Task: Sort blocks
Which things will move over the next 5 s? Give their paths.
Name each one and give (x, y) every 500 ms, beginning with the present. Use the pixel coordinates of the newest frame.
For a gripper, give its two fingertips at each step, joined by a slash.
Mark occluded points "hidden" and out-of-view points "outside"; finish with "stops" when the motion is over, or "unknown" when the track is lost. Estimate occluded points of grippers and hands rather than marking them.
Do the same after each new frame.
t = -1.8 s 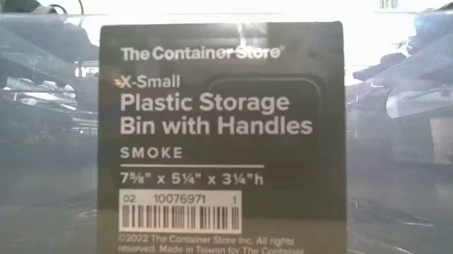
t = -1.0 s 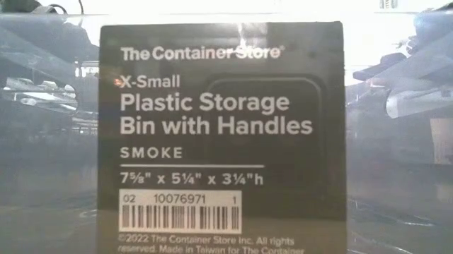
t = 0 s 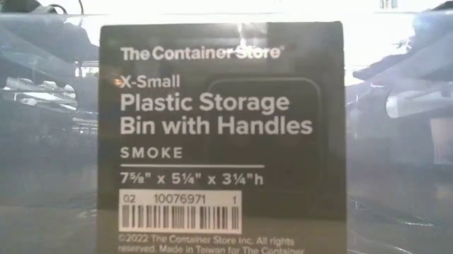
left gripper: (106, 54)/(103, 58) (108, 52)/(105, 57) (111, 48)/(105, 54) (112, 43)/(103, 46) (94, 61)/(117, 46) outside outside outside outside outside outside
right gripper: (352, 73)/(356, 78) (352, 56)/(356, 60) (352, 43)/(357, 46) outside outside outside outside outside outside outside outside

